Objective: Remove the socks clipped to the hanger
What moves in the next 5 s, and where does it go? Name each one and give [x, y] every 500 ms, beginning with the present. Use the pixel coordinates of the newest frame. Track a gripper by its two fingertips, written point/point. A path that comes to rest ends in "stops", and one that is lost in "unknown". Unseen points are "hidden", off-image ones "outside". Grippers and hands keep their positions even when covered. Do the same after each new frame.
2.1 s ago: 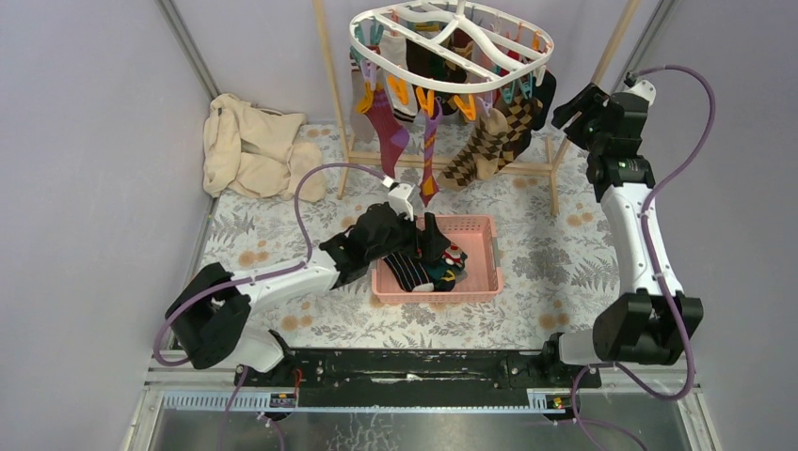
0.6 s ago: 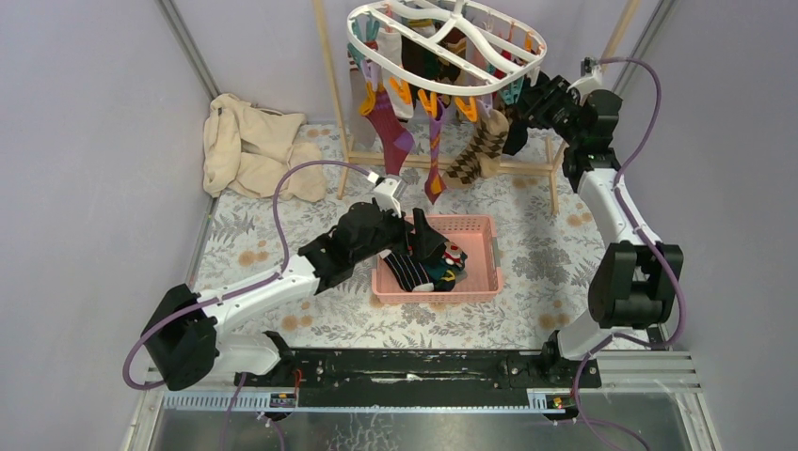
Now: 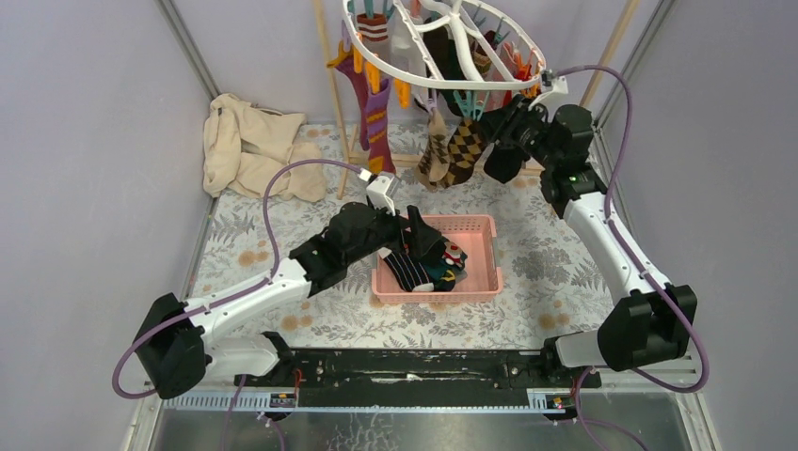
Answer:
black sock: [503, 147] [475, 147] [482, 147] [484, 145] [484, 143] [532, 118] [522, 127] [514, 133] [509, 135] [506, 142] [487, 144]
red sock: [514, 82] [524, 100] [528, 96] [521, 83] [511, 69] [514, 67] [524, 82] [531, 93] [531, 99] [529, 111] [515, 112]
robot's left gripper: [414, 224]/[441, 233] [412, 224]/[439, 234] [413, 224]/[440, 233] [425, 176]/[458, 183] [449, 157]/[452, 158] [427, 145]/[428, 145] [413, 146]/[414, 147] [403, 149]/[405, 150] [403, 151]/[406, 152] [386, 163]/[418, 165] [369, 176]/[400, 175]
robot's right gripper: [474, 116]/[482, 116] [441, 122]/[450, 121] [440, 132]/[453, 130] [446, 139]/[459, 138] [457, 144]/[472, 141] [527, 133]/[553, 139] [535, 126]/[555, 133] [519, 119]/[535, 123] [509, 131]/[512, 131] [499, 140]/[499, 140] [479, 142]/[479, 142]

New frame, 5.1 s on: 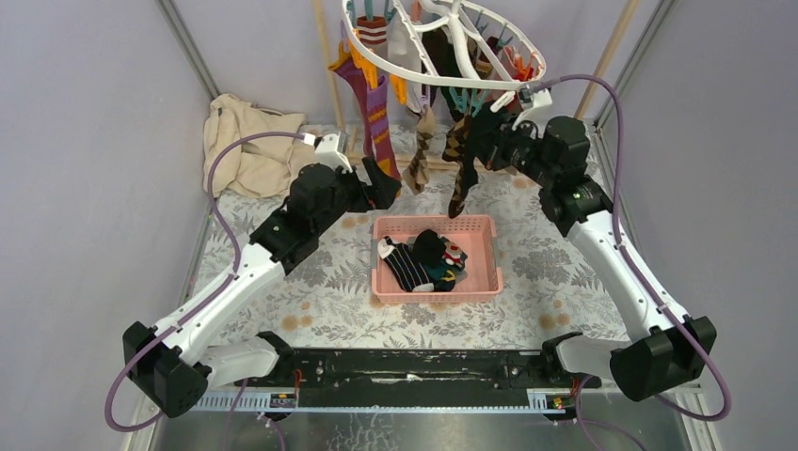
black sock: [480, 143] [426, 154] [425, 156] [444, 168] [483, 164] [480, 164] [472, 163] [467, 164] [463, 165] [454, 156] [446, 153]
red sock: [511, 112] [496, 147] [496, 145] [516, 121] [518, 117] [517, 117] [511, 121] [504, 126] [502, 127] [503, 131] [499, 143]
tan sock with striped cuff: hidden [509, 152] [507, 156] [522, 141] [527, 132] [525, 134] [516, 144] [510, 153] stops
robot's left gripper: [368, 183]/[399, 182] [364, 188]/[395, 186] [363, 189]/[395, 187] [370, 191]/[399, 191] [405, 201]/[432, 205] [447, 211]/[473, 221] [456, 192]/[483, 204] [450, 177]/[478, 187] [463, 185]/[463, 185] [455, 172]/[455, 172] [439, 168]/[439, 168]
robot's right gripper: [467, 139]/[467, 139] [418, 136]/[418, 136] [409, 135]/[409, 135] [436, 154]/[436, 154] [485, 155]/[485, 155] [480, 155]/[480, 155] [468, 159]/[468, 159] [463, 161]/[463, 161] [463, 162]/[463, 162] [466, 163]/[475, 163] [463, 147]/[486, 145]

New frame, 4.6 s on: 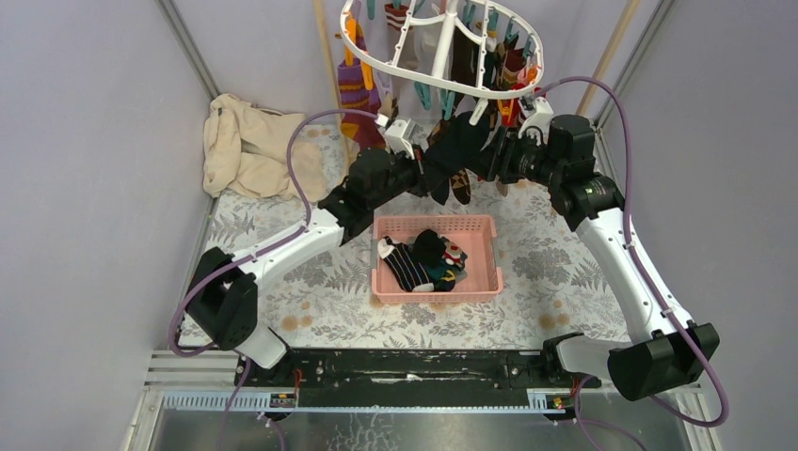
black sock: [451, 152] [444, 153] [442, 158] [440, 161] [439, 162] [439, 162] [439, 163] [441, 169] [431, 210] [435, 233] [435, 242]
red sock: [504, 132] [498, 147] [495, 151] [494, 150] [494, 146] [494, 145] [495, 146] [500, 152] [500, 152] [497, 153] [494, 149]
robot's left gripper: [448, 170]/[448, 170] [440, 170]/[440, 170] [443, 180]/[443, 180] [442, 183]/[442, 183] [442, 185]/[442, 185] [442, 187]/[442, 187] [442, 188]/[442, 188] [442, 190]/[442, 190] [442, 207]/[442, 207] [444, 240]/[449, 240] [414, 253]/[437, 259]
robot's right gripper: [466, 162]/[479, 162] [464, 139]/[484, 137] [465, 120]/[479, 120] [467, 114]/[484, 116] [464, 108]/[478, 110] [463, 104]/[475, 107] [466, 99]/[475, 102] [469, 99]/[473, 100] [469, 101]/[473, 102] [469, 104]/[473, 105] [464, 110]/[472, 112]

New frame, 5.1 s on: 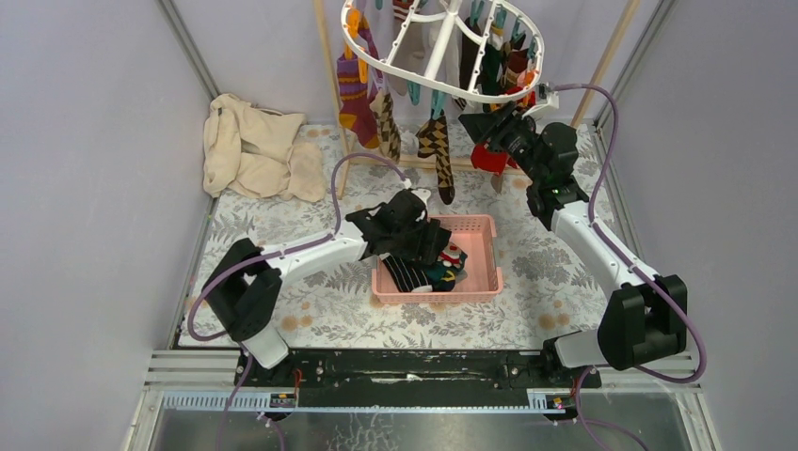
red sock: [494, 147] [504, 142] [514, 134] [522, 130] [531, 128] [527, 132] [511, 138] [482, 143] [464, 144] [459, 145] [452, 145]
tan sock with striped cuff: [507, 150] [515, 141] [514, 133] [514, 127] [518, 121] [520, 122] [526, 132] [518, 146] [506, 156] stops
robot's left gripper: [408, 250]/[433, 257] [411, 227]/[442, 236] [412, 227]/[443, 236] [414, 229]/[445, 238] [413, 227]/[444, 236] [417, 229]/[448, 240] [427, 213]/[457, 224] [438, 201]/[468, 215] [442, 184]/[473, 198] [453, 183]/[453, 183] [438, 172]/[438, 172]
robot's right gripper: [462, 115]/[473, 118] [467, 144]/[482, 147] [497, 141]/[522, 150] [513, 116]/[538, 126] [538, 117]/[538, 117] [537, 123]/[537, 123] [510, 138]/[510, 138] [481, 134]/[481, 134] [456, 149]/[456, 149] [448, 154]/[448, 154] [452, 164]/[467, 163]

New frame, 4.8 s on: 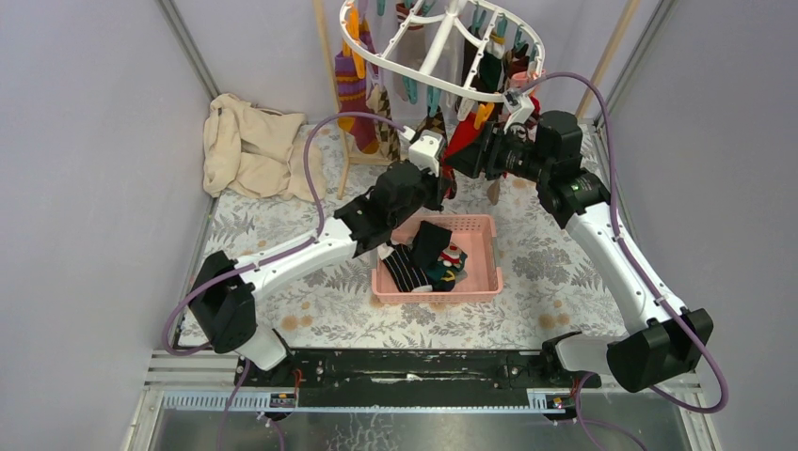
red sock: [459, 147] [438, 141] [415, 142] [399, 146] [395, 149] [401, 158] [416, 169] [452, 150] [488, 131] [491, 150] [485, 148]
tan sock with striped cuff: [504, 158] [499, 156] [490, 162] [472, 167] [468, 168] [472, 168] [479, 166] [487, 167] [495, 168] stops
robot's left gripper: [448, 179]/[448, 179] [423, 162]/[423, 162] [402, 159]/[402, 159] [385, 167]/[385, 167] [386, 174]/[386, 174] [399, 182]/[399, 182] [417, 197]/[417, 197] [421, 198]/[425, 198] [419, 198]/[432, 201] [447, 205]/[465, 212] [468, 203]/[492, 215]
robot's right gripper: [445, 160]/[457, 158] [487, 158]/[506, 161] [492, 164]/[511, 168] [492, 163]/[507, 165] [484, 161]/[496, 163] [466, 171]/[481, 171] [471, 162]/[492, 165] [475, 163]/[477, 163] [489, 160]/[489, 160] [496, 159]/[496, 159] [488, 168]/[488, 168]

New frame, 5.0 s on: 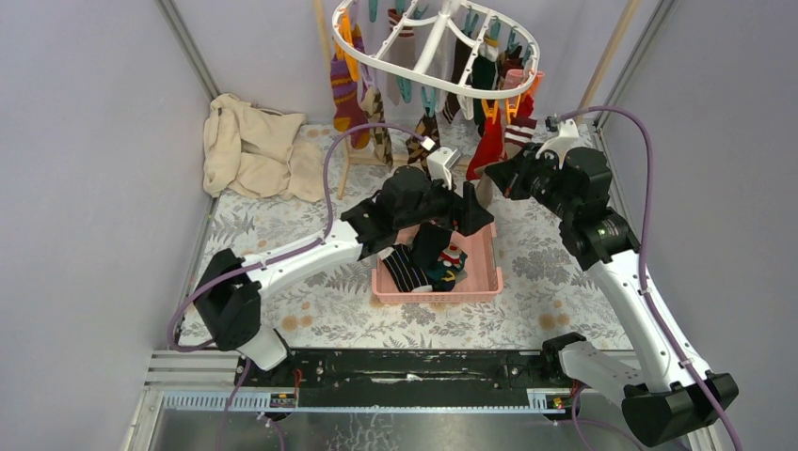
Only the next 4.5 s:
tan sock with striped cuff: [499, 167] [492, 176] [489, 178] [480, 169] [472, 166] [466, 166] [461, 166] stops
robot's left gripper: [468, 203]/[492, 215] [480, 198]/[480, 198] [476, 197]/[476, 197] [473, 193]/[473, 193] [468, 190]/[468, 190] [452, 184]/[452, 184] stops
robot's right gripper: [488, 168]/[488, 168] [484, 176]/[484, 176] [482, 182]/[483, 182] [489, 171]/[510, 170] [489, 136]/[525, 135] [512, 104]/[532, 104] [500, 103]/[519, 103] [494, 107]/[510, 106] [481, 111]/[497, 110] [490, 104]/[504, 104]

